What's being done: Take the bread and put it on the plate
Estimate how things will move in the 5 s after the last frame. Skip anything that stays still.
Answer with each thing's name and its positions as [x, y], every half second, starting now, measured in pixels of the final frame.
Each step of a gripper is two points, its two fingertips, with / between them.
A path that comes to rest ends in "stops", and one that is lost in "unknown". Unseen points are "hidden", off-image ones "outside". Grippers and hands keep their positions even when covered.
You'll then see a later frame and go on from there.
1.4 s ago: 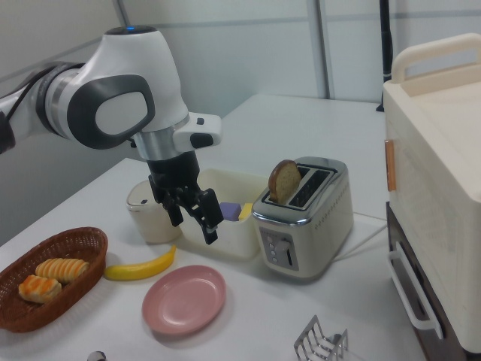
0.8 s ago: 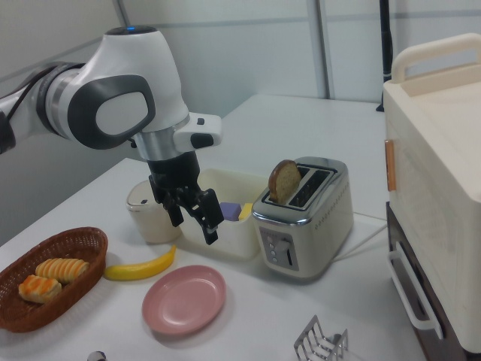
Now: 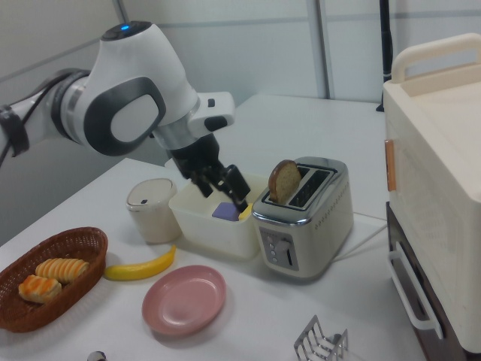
slice of bread: [286, 193] [286, 193] [286, 193] [286, 193] [287, 188] [287, 170] [279, 163] [243, 189] [207, 215] [202, 243] [195, 267]
gripper: [243, 209]/[211, 196] [277, 198]/[247, 187] [290, 186]/[260, 178] [281, 175]/[252, 170] [286, 182]/[264, 178] [282, 176]/[279, 175] [274, 132]/[270, 131] [240, 154]/[236, 153] [202, 193]/[198, 194] [188, 230]/[184, 232] [184, 248]/[181, 250]

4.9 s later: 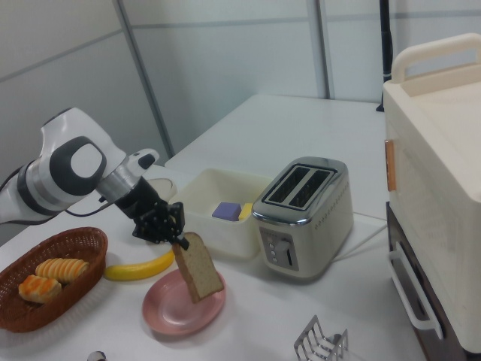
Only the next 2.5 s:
slice of bread: [198, 267] [184, 266] [195, 268] [190, 276] [184, 284] [182, 288]
gripper: [187, 247]/[184, 248] [173, 246]/[170, 247] [189, 244]/[180, 250] [176, 240]/[153, 251] [161, 224]/[139, 226] [203, 222]/[182, 209]

